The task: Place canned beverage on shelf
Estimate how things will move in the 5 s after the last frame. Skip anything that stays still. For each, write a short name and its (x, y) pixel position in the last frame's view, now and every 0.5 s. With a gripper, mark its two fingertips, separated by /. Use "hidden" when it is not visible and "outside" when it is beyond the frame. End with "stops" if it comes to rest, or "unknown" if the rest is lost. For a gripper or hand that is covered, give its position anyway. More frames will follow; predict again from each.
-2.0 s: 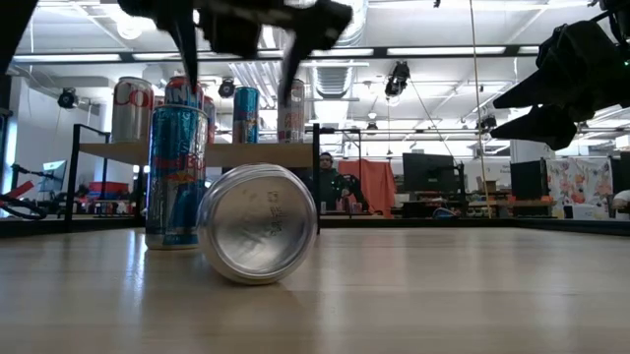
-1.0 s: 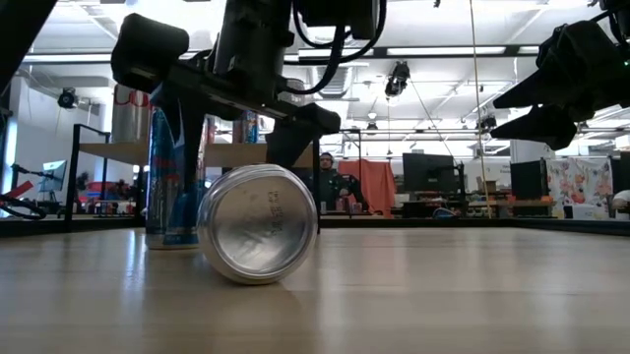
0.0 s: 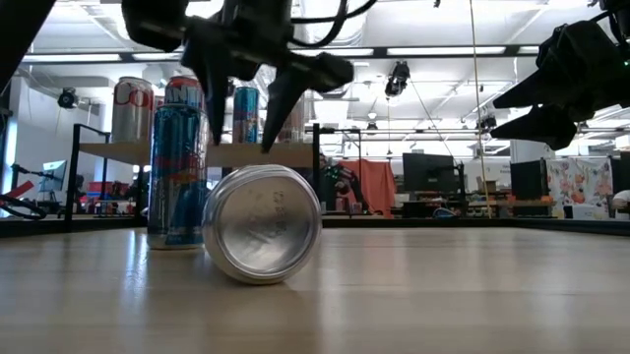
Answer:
white Celsius can: (262, 224) (258, 224) (260, 224) (260, 224) (260, 224) (249, 220) (236, 215) (285, 194) (342, 172) (368, 160) (367, 159)
robot's left gripper: (217, 145)/(259, 152) (228, 161)/(273, 164) (186, 175)/(266, 180) (171, 204)/(299, 202) (168, 254)/(300, 243) (190, 271)/(267, 264) (206, 250)/(276, 242) (277, 197)/(326, 187) (337, 191)/(389, 188) (358, 169)/(405, 161) (353, 190)/(401, 182)

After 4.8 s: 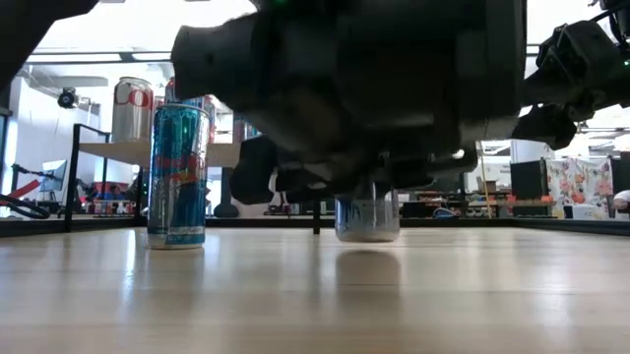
white Celsius can: (367, 157) (367, 161) (367, 164) (369, 163) (369, 163) (369, 163) (369, 164) (369, 164) (365, 164) (343, 165) (322, 166)
robot's left gripper: (354, 183)/(402, 175) (353, 191)/(401, 183) (346, 186)/(410, 176) (334, 159)/(418, 154) (310, 127)/(398, 115) (308, 101)/(390, 83) (339, 99)/(404, 87) (338, 115)/(394, 108) (347, 116)/(384, 111) (313, 120)/(357, 117) (293, 123)/(340, 122)

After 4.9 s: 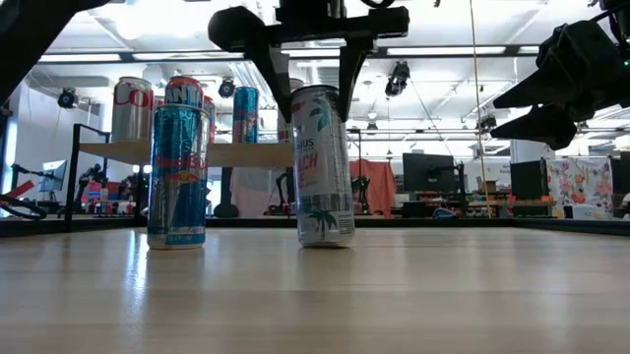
white Celsius can: (322, 166) (324, 167) (323, 168) (306, 171) (273, 172) (279, 174) (290, 174) stops
robot's left gripper: (293, 122)/(340, 121) (293, 127)/(340, 126) (296, 131)/(341, 130) (269, 132)/(311, 135) (237, 129)/(279, 133) (257, 141)/(298, 144) (260, 141)/(303, 144) (254, 139)/(319, 143) (266, 114)/(330, 112) (254, 122)/(319, 118) (266, 125)/(313, 123)

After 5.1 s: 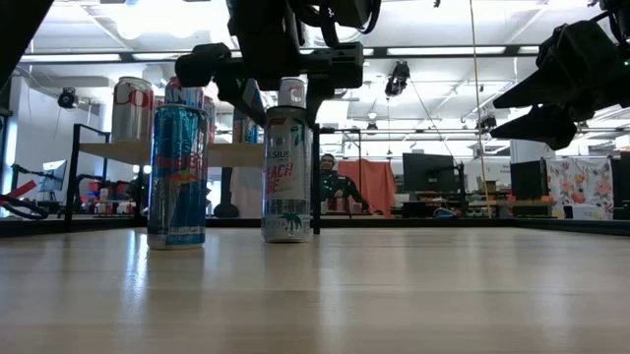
white Celsius can: (286, 174) (285, 162) (305, 135) (293, 98) (282, 61) (279, 73) (285, 89) (282, 96) (285, 100) stops
robot's left gripper: (270, 125)/(310, 124) (273, 113)/(311, 113) (291, 87)/(328, 84) (276, 49)/(309, 44) (270, 23)/(299, 19) (266, 36)/(295, 34) (273, 53)/(301, 52) (270, 61)/(296, 61) (272, 65)/(298, 65) (273, 67)/(300, 67) (270, 68)/(303, 68)

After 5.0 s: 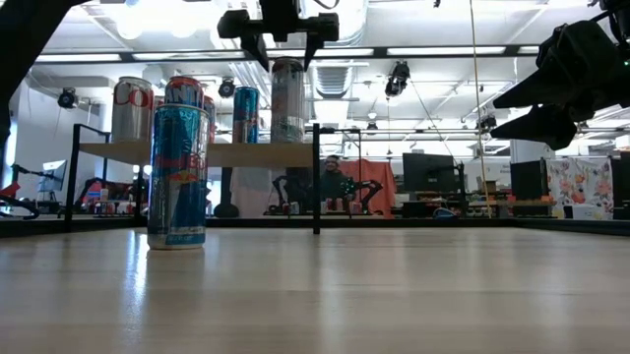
blue Red Bull can: (178, 177) (178, 177) (178, 177) (178, 177) (178, 177) (177, 176) (175, 175) (185, 177) (183, 177) (181, 177) (187, 142)
robot's left gripper: (270, 68)/(303, 68) (271, 63)/(310, 62) (257, 78)/(302, 74) (148, 72)/(203, 72) (121, 59)/(194, 68) (164, 98)/(225, 111) (156, 103)/(214, 122) (157, 102)/(217, 121) (145, 118)/(209, 133) (155, 136)/(204, 145) (160, 122)/(207, 128)

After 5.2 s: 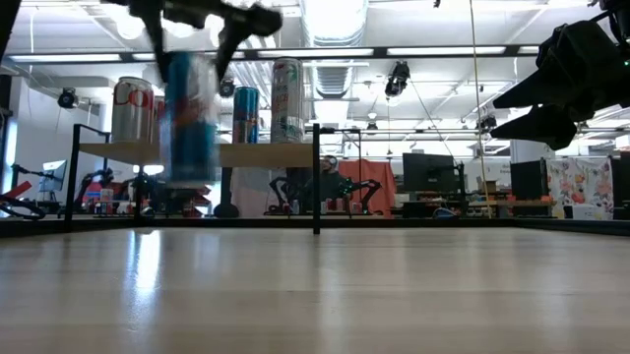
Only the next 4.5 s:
blue Red Bull can: (191, 119) (201, 106) (212, 93) (201, 108) (205, 147) (219, 166) (218, 176) (217, 184) stops
robot's left gripper: (165, 86)/(209, 93) (174, 55)/(213, 57) (188, 69)/(222, 68) (178, 84)/(214, 85) (192, 122)/(229, 127) (199, 142)/(237, 146) (195, 155)/(233, 158) (195, 154)/(238, 157) (188, 144)/(249, 146) (179, 129)/(244, 124)

